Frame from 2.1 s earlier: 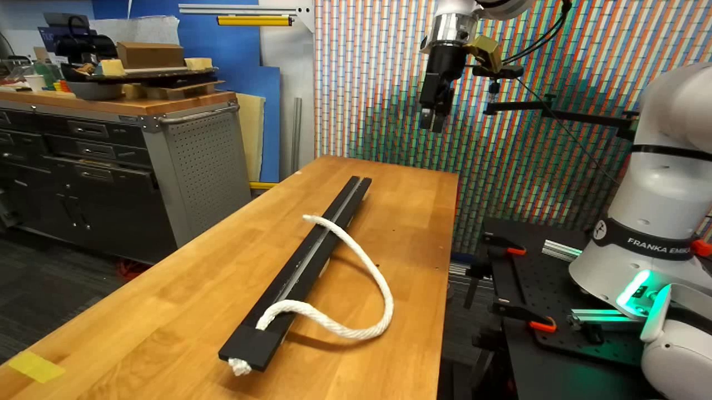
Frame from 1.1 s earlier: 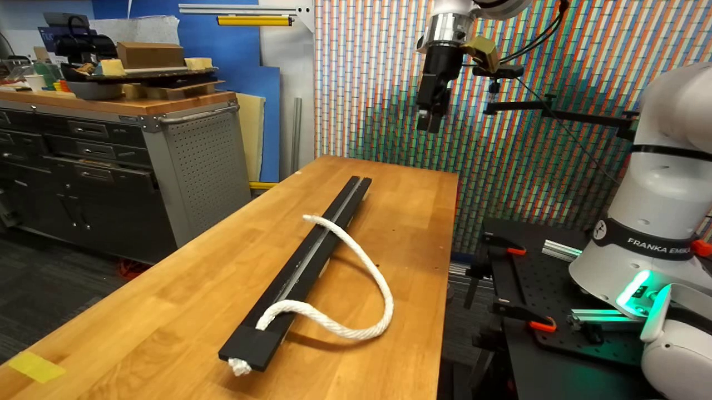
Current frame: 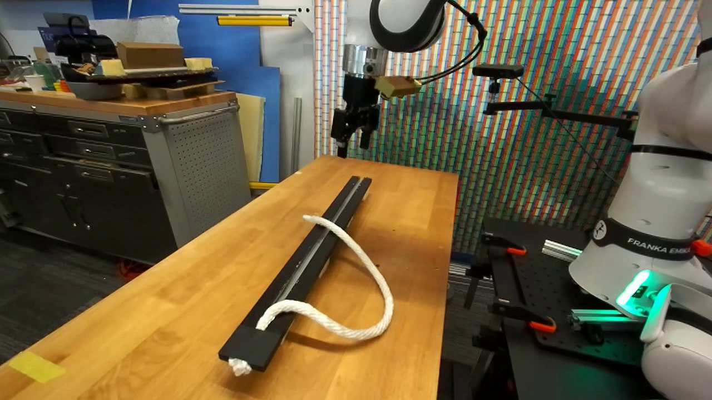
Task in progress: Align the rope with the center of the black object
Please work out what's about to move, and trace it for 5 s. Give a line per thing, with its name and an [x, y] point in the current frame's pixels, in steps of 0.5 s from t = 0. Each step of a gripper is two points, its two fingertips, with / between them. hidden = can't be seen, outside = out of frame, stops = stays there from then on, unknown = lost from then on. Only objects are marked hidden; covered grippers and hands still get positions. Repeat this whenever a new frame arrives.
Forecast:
white rope: [333, 300] [333, 300] [333, 300] [333, 300] [333, 300] [333, 300] [333, 300] [333, 300] [332, 299] [328, 291] [321, 285]
gripper: [363, 149]/[343, 157] [343, 158]/[322, 168] [328, 172]/[307, 185] [323, 173]/[301, 186] [334, 177]/[312, 191] [337, 201]/[317, 218] [332, 209]/[312, 226] [323, 220]/[313, 228] [317, 224]/[314, 226] [323, 211]/[321, 213] [334, 195]/[332, 196]

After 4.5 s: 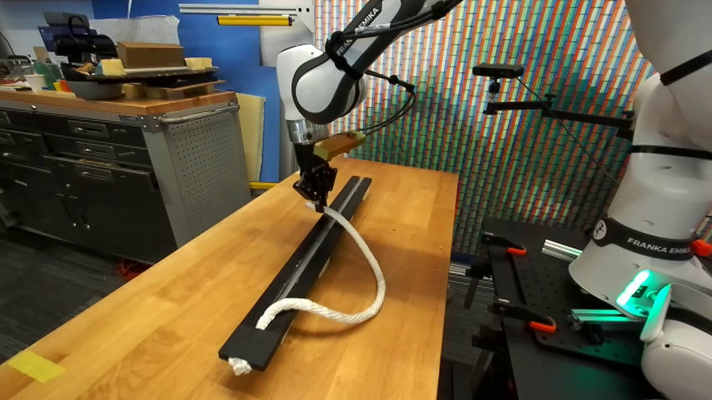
white rope: [328, 290] [320, 284] [312, 279] [305, 273] [304, 271] stops
gripper: [324, 210]/[321, 212] [335, 194]/[332, 195] [341, 181]/[338, 182] [354, 173]/[351, 174] [354, 176]/[351, 176] [349, 181]/[346, 181] [352, 178]/[349, 178] [358, 185]/[355, 185] stops

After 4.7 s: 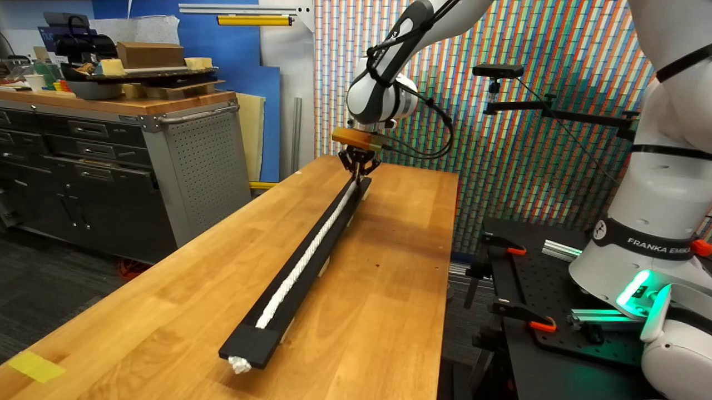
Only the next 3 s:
gripper: [357, 185]/[354, 184] [360, 184]/[357, 184] [363, 184]/[354, 182] [371, 183]/[347, 177] [366, 176]/[338, 171] [359, 168]/[328, 169] [362, 188]/[334, 197]

